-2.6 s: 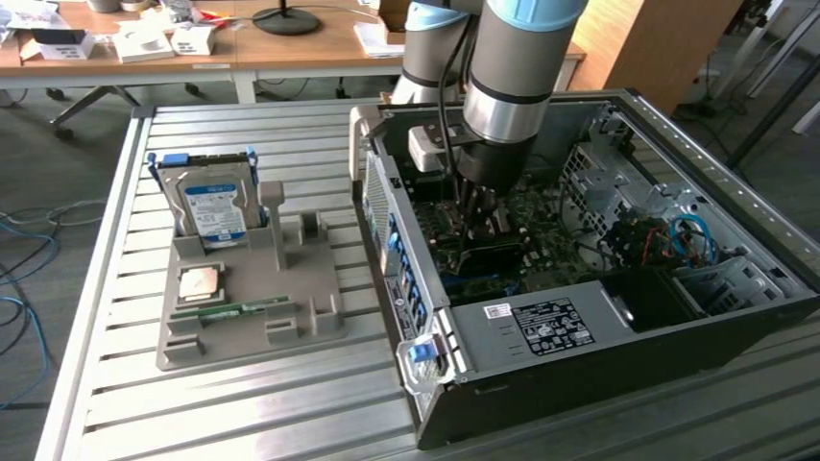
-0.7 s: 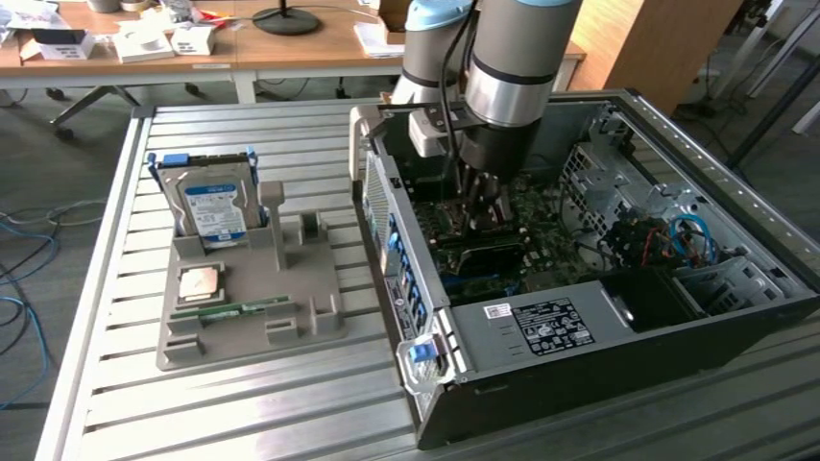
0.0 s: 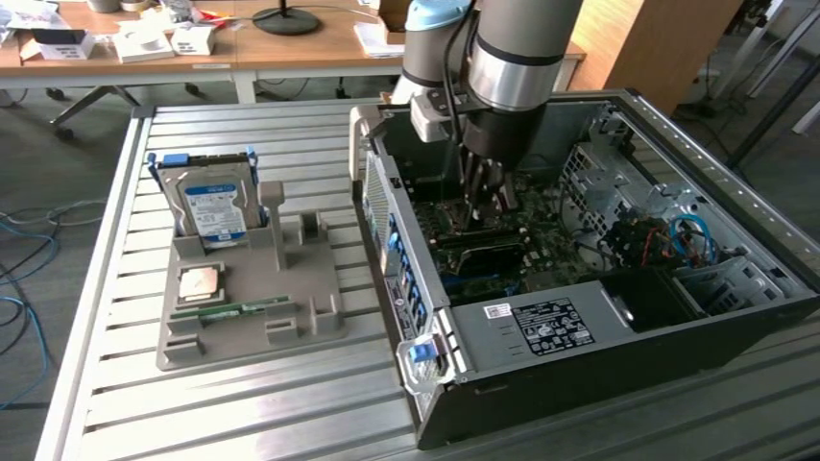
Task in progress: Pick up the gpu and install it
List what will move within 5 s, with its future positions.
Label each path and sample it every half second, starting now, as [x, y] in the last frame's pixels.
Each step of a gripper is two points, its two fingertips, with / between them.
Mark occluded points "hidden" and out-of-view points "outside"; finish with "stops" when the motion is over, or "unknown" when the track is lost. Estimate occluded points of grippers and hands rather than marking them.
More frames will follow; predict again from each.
gripper: [473, 223]/[473, 223] [473, 222]/[473, 222] [474, 222]/[474, 222] [474, 222]/[474, 222] [473, 222]/[473, 222] [469, 222]/[469, 223] [452, 225]/[453, 226] [438, 228]/[438, 228] [433, 229]/[433, 229] [427, 230]/[427, 230] [425, 230]/[426, 230]

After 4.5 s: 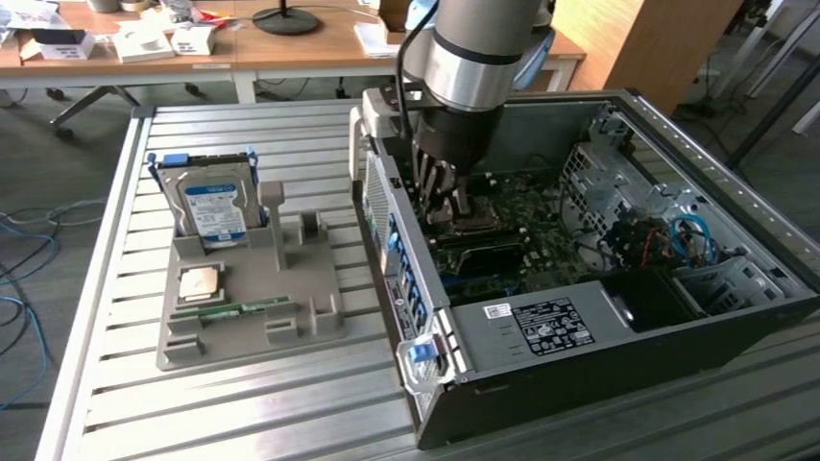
gripper: [427, 230]/[427, 230] [425, 230]/[426, 230] [422, 230]/[422, 231] [422, 230]/[422, 231] [424, 229]/[425, 230] [431, 228]/[432, 228] [444, 226]/[444, 226] [456, 224]/[456, 224] [466, 222]/[466, 223] [476, 221]/[476, 221] [479, 220]/[479, 221]

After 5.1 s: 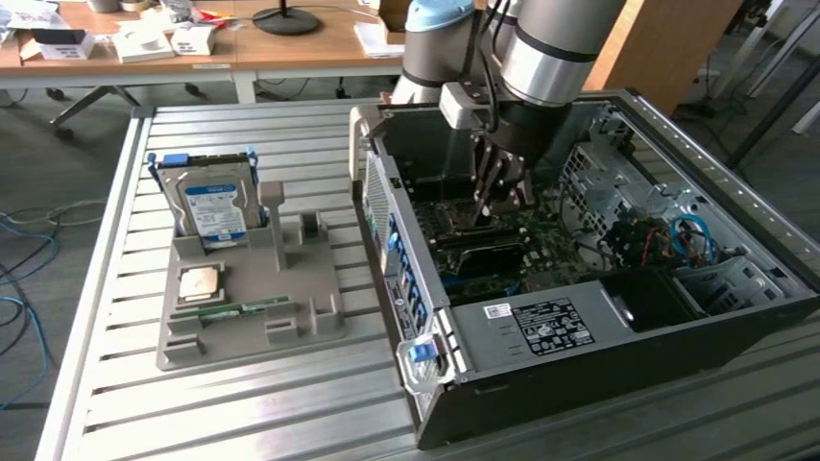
gripper: [479, 220]/[479, 221] [481, 220]/[482, 220] [483, 221]/[483, 222] [483, 224]/[483, 224] [482, 226]/[483, 226] [482, 227]/[482, 228] [480, 231]/[480, 231] [478, 235]/[478, 235] [476, 238]/[477, 238] stops

